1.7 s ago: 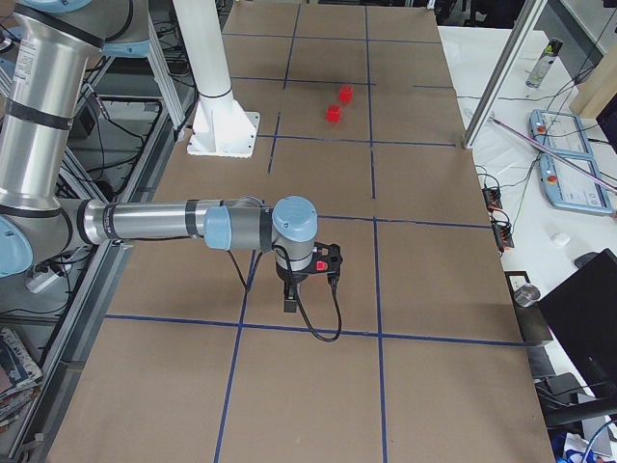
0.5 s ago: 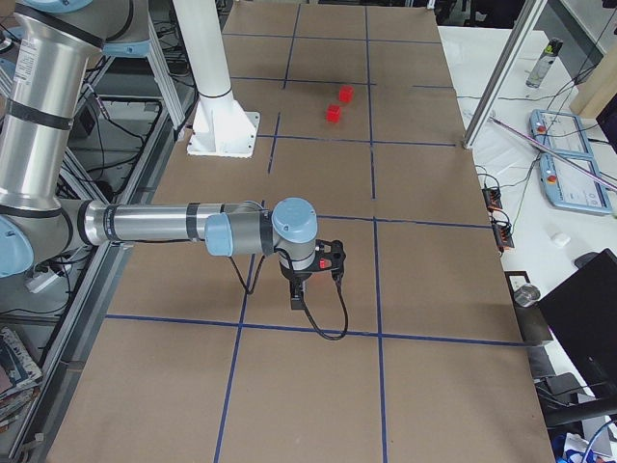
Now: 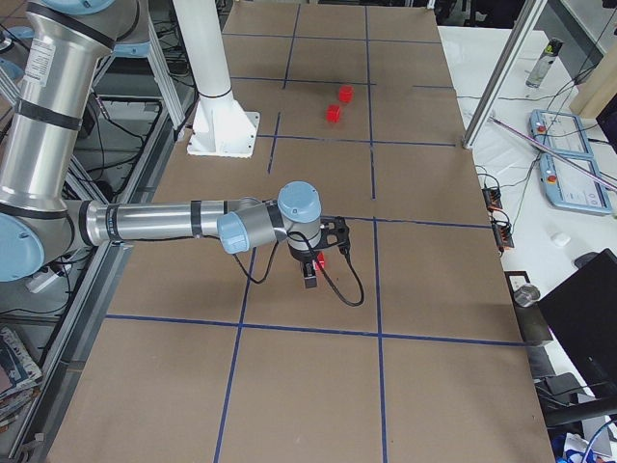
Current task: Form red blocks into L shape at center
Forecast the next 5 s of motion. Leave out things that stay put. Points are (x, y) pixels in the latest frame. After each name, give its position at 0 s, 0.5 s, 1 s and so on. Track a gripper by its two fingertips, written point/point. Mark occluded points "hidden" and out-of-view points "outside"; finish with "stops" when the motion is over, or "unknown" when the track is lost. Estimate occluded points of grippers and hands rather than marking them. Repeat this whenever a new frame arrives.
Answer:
red block: (316, 261) (316, 261) (316, 261) (316, 261) (316, 261) (316, 250) (320, 217) (323, 184) (321, 154) (320, 132) (319, 130)
robot's right gripper: (305, 253)/(310, 282) (304, 245)/(310, 272) (307, 237)/(314, 261) (306, 237)/(312, 261) (309, 242)/(315, 264) (313, 247)/(319, 268) (314, 238)/(317, 251) (322, 179)/(324, 192) (317, 137)/(317, 149) (322, 125)/(320, 134) (320, 124)/(318, 134)

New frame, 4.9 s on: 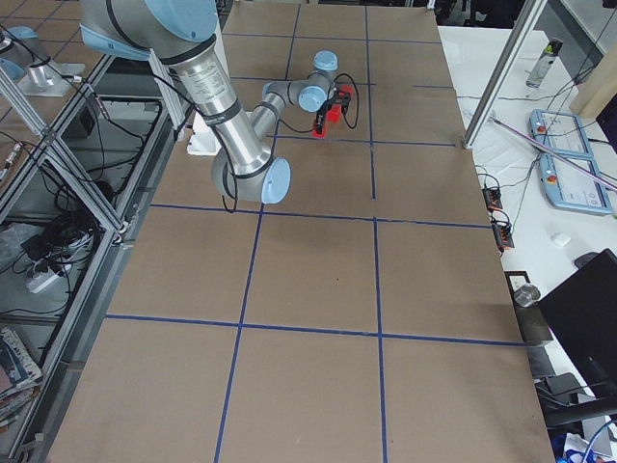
robot's left gripper: outside outside outside outside outside outside/(342, 5) (343, 37)/(338, 42) (329, 79)/(323, 87) (330, 94)/(324, 104) (333, 99)/(327, 109) (333, 106)/(327, 116)
robot's right gripper: (321, 124)/(319, 133) (319, 126)/(317, 135) (318, 127)/(316, 136) (317, 126)/(315, 138) (317, 118)/(315, 134) (312, 116)/(309, 134) (311, 130)/(308, 150) (308, 139)/(305, 159) stops

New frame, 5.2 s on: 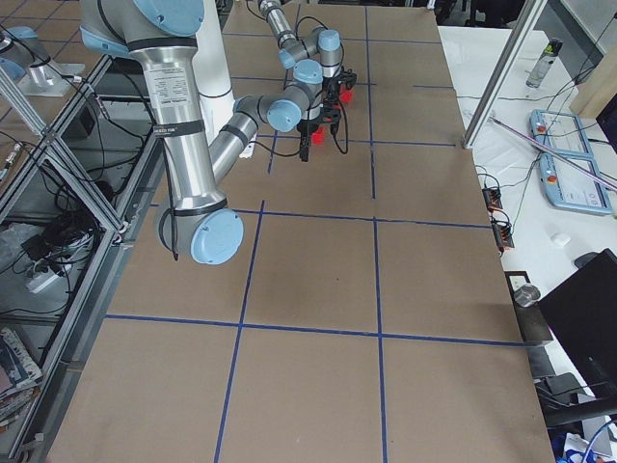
red block: (333, 114) (337, 122) (339, 129) (334, 133) (332, 135) (331, 135) stops
robot's left gripper: (332, 108)/(326, 117) (334, 115)/(331, 122) (339, 126)/(337, 132) (332, 130)/(331, 137) (329, 131)/(328, 139) (328, 132)/(327, 140) (327, 132)/(327, 139) (327, 131)/(326, 139) (324, 132)/(323, 140) (323, 128)/(322, 140) (322, 123)/(321, 136)

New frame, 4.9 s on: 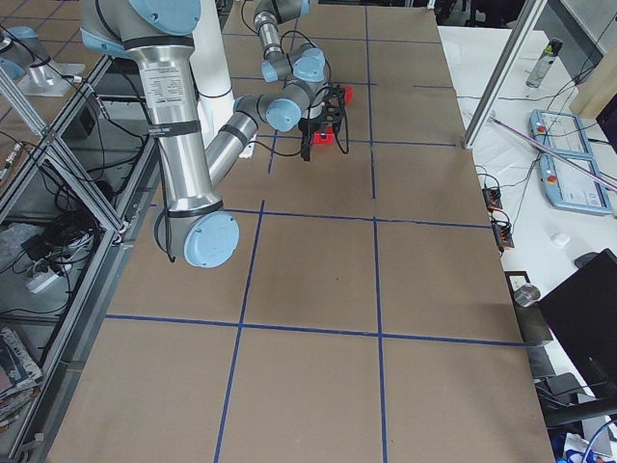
red block: (345, 94) (345, 94) (345, 94) (345, 94) (345, 94) (345, 94) (345, 93) (346, 91) (346, 90) (341, 96) (335, 102)
robot's left gripper: (322, 124)/(321, 137) (325, 113)/(323, 124) (339, 92)/(335, 103) (347, 78)/(341, 89) (349, 79)/(344, 89) (348, 81)/(344, 92) (345, 84)/(341, 95) (344, 89)/(341, 97) (344, 84)/(344, 91) (333, 82)/(340, 88) (325, 94)/(336, 96)

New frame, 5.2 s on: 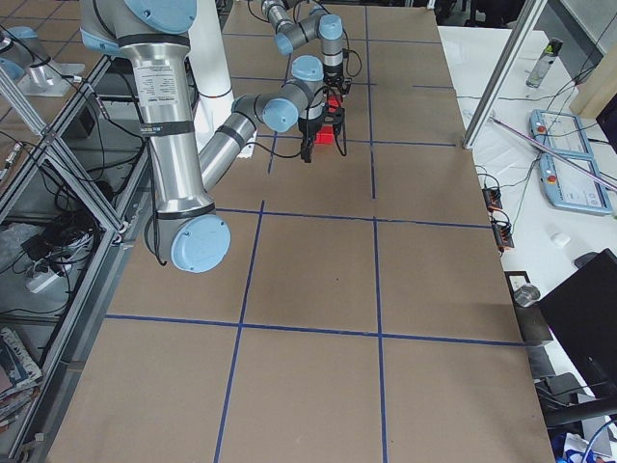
red block: (333, 104) (331, 112) (329, 119) (328, 122) stops
robot's left gripper: (326, 99)/(337, 100) (324, 109)/(337, 109) (321, 116)/(333, 115) (316, 119)/(328, 119) (315, 120)/(328, 120) (316, 121)/(328, 121) (315, 122)/(329, 122) (314, 119)/(335, 118) (322, 102)/(344, 102) (329, 73)/(349, 76) (338, 46)/(354, 52)
robot's right gripper: (313, 141)/(308, 161) (314, 141)/(308, 161) (314, 140)/(308, 161) (314, 140)/(308, 160) (314, 140)/(308, 160) (314, 140)/(308, 161) (314, 140)/(308, 161) (314, 140)/(308, 160) (316, 140)/(309, 160) (333, 149)/(324, 170) (356, 178)/(350, 202)

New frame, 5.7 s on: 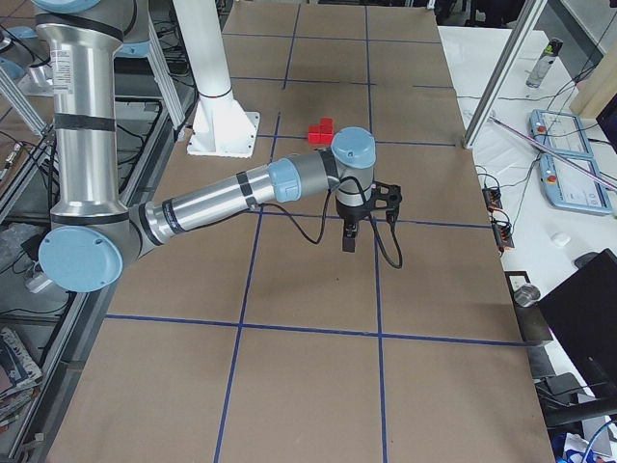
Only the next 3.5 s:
robot's left gripper: outside/(362, 5) outside outside outside outside stops
robot's right gripper: (355, 219)/(351, 248) (346, 240)/(343, 270) (341, 260)/(340, 291) (331, 258)/(330, 289) (321, 261)/(319, 292) (315, 266)/(312, 298) (313, 270)/(310, 302) (313, 273)/(309, 305)

